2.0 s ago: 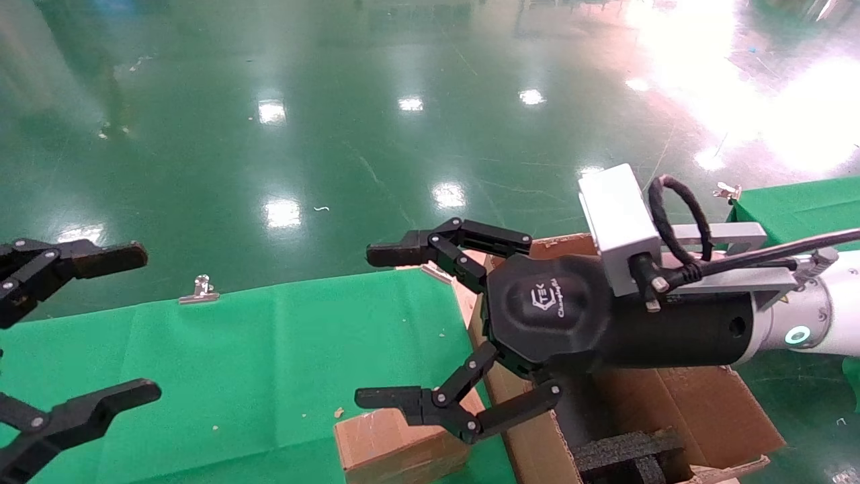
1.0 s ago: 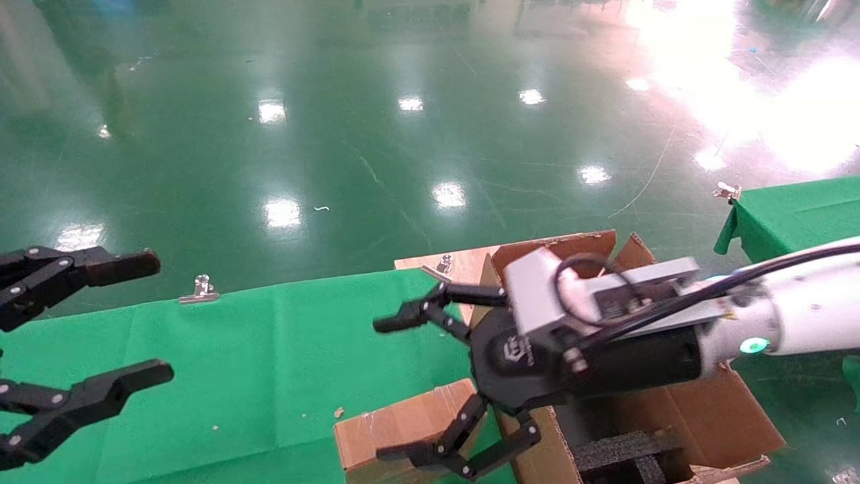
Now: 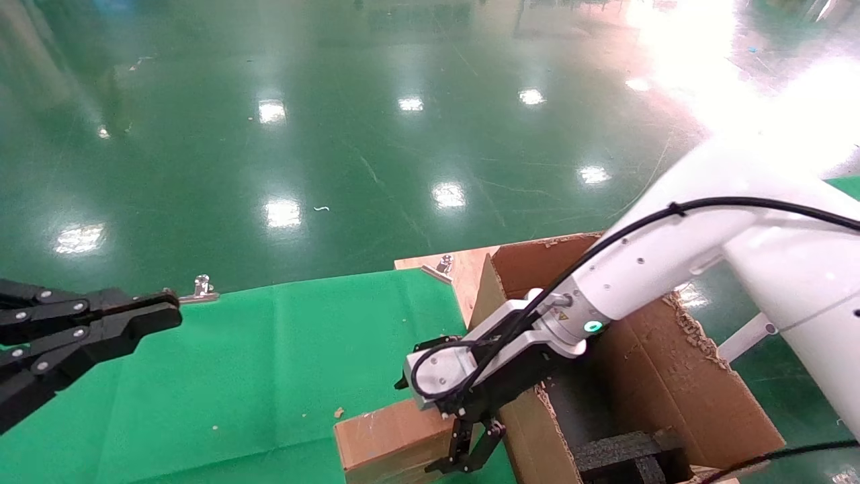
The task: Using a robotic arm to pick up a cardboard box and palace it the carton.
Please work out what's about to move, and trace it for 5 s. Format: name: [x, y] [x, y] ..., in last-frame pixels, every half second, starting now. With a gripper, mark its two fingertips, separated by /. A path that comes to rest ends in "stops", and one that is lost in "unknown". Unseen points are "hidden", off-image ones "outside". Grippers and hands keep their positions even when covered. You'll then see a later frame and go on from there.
small brown cardboard box: [408, 437] [408, 437] [408, 437] [404, 403] [399, 361] [423, 297] [526, 252] [622, 281] [660, 316] [669, 320] [660, 320]
robot's left gripper: [107, 326]/[104, 305] [107, 321]/[105, 309] [106, 338]/[98, 294] [94, 369]/[81, 275] [81, 387]/[67, 266] stops
robot's right gripper: [422, 458]/[398, 392] [427, 453]/[399, 391] [424, 451]/[398, 394] [415, 444]/[398, 406] [406, 397]/[399, 379] [434, 277]/[430, 263] [544, 229]/[542, 215] [638, 264]/[637, 252] [662, 287]/[666, 279] [676, 292]/[683, 288] [672, 295]/[679, 292]

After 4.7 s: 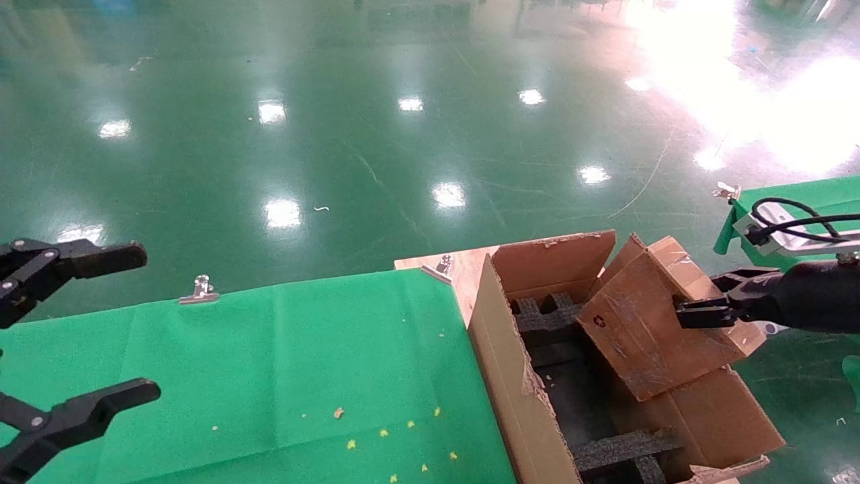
small brown cardboard box: [669, 319] [662, 322] [681, 333] [674, 351] [652, 360] [640, 371] [637, 376] [636, 378] [622, 386] [614, 391] [614, 391]
robot's right gripper: [675, 293]/[682, 289] [675, 298]/[683, 295] [690, 312]/[699, 310] [677, 327]/[685, 325] [647, 335]/[655, 333] [632, 352]/[639, 351] [627, 360]/[634, 358] [625, 358]/[640, 354] [618, 334]/[649, 326] [569, 246]/[609, 227] [496, 232]/[533, 202]

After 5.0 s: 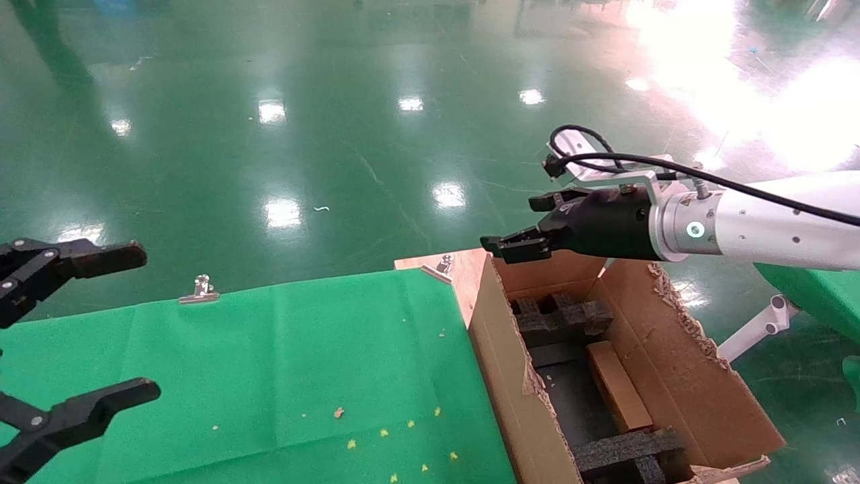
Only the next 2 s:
robot's right gripper: [496, 232]/[533, 202] [472, 250]/[507, 217] [426, 284]/[457, 243] [385, 316]/[409, 260] [366, 348]/[379, 263]

